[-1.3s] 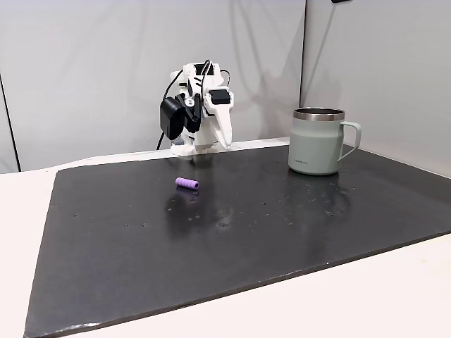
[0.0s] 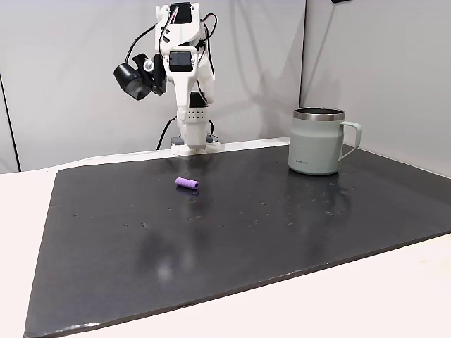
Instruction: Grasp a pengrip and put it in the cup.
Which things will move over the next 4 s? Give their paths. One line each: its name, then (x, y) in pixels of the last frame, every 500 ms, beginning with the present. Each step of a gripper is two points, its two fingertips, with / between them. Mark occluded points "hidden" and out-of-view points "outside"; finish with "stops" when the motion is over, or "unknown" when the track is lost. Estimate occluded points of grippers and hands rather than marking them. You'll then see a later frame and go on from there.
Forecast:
purple pen grip: (187, 183) (187, 183) (187, 183) (187, 183) (187, 183) (192, 166) (229, 115) (280, 91) (308, 94)
white robot gripper: (183, 121)/(184, 120) (173, 139)/(183, 137) (185, 165)/(195, 158) (179, 180)/(190, 172) (182, 188)/(191, 179) (189, 173)/(194, 165) (230, 118)/(228, 114) (285, 92)/(277, 89) (314, 94)/(304, 92)

